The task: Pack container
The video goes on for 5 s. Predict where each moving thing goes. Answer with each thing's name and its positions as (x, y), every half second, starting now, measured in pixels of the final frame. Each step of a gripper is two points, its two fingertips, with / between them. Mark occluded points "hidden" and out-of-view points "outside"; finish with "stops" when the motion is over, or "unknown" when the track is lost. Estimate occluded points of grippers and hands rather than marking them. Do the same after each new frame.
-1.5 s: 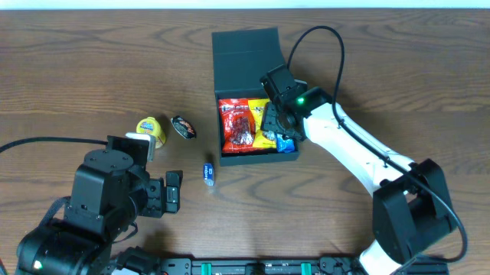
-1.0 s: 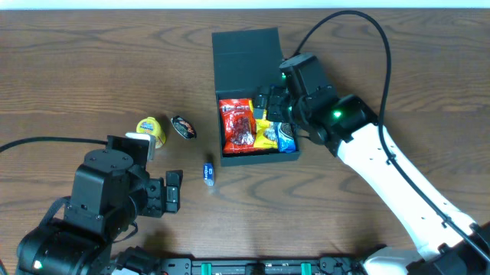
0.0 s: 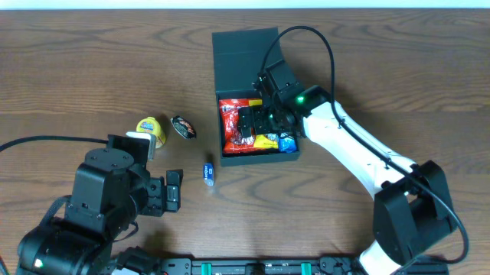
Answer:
yellow candy bottle: (152, 133) (152, 133) (152, 133) (152, 133) (152, 133) hidden hidden hidden hidden (163, 120) (195, 128)
robot's left gripper: (136, 168)/(180, 173) (135, 168)/(180, 173) (114, 163)/(162, 162) (133, 165)/(170, 153) (130, 155)/(162, 141) (135, 141)/(166, 128) (136, 137)/(161, 128) (140, 136)/(158, 129) (143, 137)/(162, 131) (160, 110)/(183, 107) (227, 121)/(248, 125)
robot's right gripper: (239, 127)/(273, 124) (245, 125)/(279, 121) (298, 122)/(342, 119) (327, 127)/(376, 125) (329, 127)/(379, 124) (330, 124)/(380, 121) (330, 123)/(379, 119) (330, 123)/(379, 119) (333, 123)/(383, 120) (335, 126)/(386, 123) (338, 135)/(388, 132)

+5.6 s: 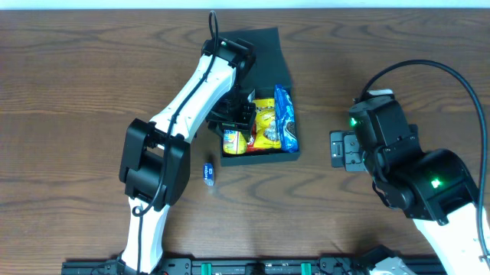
robot's left gripper: (227, 137)/(247, 141) (226, 138)/(246, 141) (225, 138)/(244, 141) (219, 135)/(250, 141) (195, 113)/(235, 123) (179, 162)/(221, 168) (186, 188)/(223, 187) (191, 178)/(225, 177) (193, 169)/(217, 168) (201, 170)/(213, 170) (205, 170)/(212, 170)

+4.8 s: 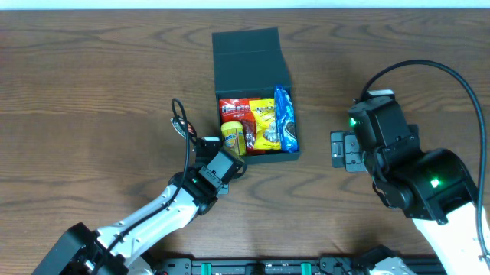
robot's left gripper: (205, 170)/(212, 170) (205, 170)/(212, 170) (219, 152)/(227, 153) (259, 133)/(266, 135) (263, 137)/(270, 138) (249, 137)/(265, 139) (245, 124)/(269, 129) (187, 102)/(220, 107) (155, 133)/(195, 124) (179, 137)/(208, 121) (174, 134)/(202, 117)

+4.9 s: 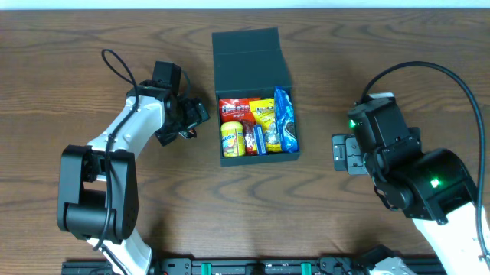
small black snack packet: (184, 128) (184, 128) (184, 128) (181, 129) (180, 130) hidden (243, 104) (244, 108) stops
robot's left gripper: (176, 135)/(204, 118) (168, 135)/(197, 119) (173, 135)/(191, 125) (178, 133)/(187, 128) (182, 130)/(183, 130) (186, 103)/(187, 102) (245, 94)/(246, 94) (245, 111)/(250, 112) (232, 102)/(262, 104) (166, 70)/(194, 55) (212, 75)/(225, 54)

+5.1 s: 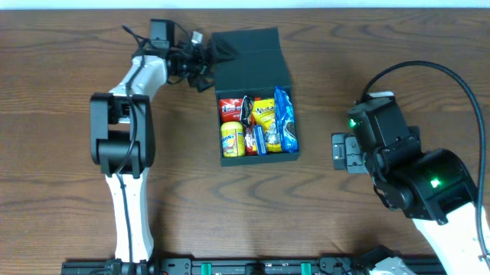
dark green lidded box: (255, 98) (262, 95) (265, 86) (269, 108) (269, 131) stops
robot's left gripper: (220, 77)/(233, 56) (241, 58)/(251, 43) (233, 59)/(250, 53) (239, 96)/(263, 99) (214, 118)/(245, 126) (215, 150)/(246, 169) (202, 142)/(236, 147) (202, 145)/(237, 148) (201, 146)/(236, 149) (163, 123)/(198, 117) (174, 119)/(207, 113)
robot's right gripper: (342, 141)/(392, 137) (342, 141)/(392, 137) (343, 139)/(393, 135) (349, 137)/(400, 134) (348, 133)/(399, 132) (313, 134)/(357, 130) (303, 146)/(342, 143) (302, 153)/(340, 150) (302, 150)/(340, 148) (319, 141)/(359, 144) (323, 147)/(360, 152)

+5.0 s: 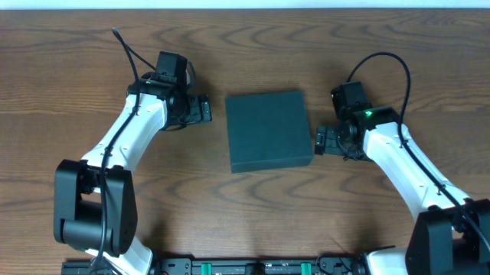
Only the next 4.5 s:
robot's left gripper: (174, 119)/(207, 113) (189, 118)/(220, 113) (195, 113)/(226, 109) (195, 114)/(226, 110) (172, 106)/(208, 104) (131, 150)/(175, 151) (131, 181)/(173, 183) (123, 185)/(165, 182) stops
robot's right gripper: (323, 147)/(360, 152) (319, 146)/(356, 151) (313, 148)/(350, 152) (313, 148)/(350, 151) (324, 134)/(365, 137) (351, 163)/(398, 163) (360, 196)/(407, 192) (363, 200)/(410, 196) (363, 201)/(409, 198) (347, 189)/(391, 185)

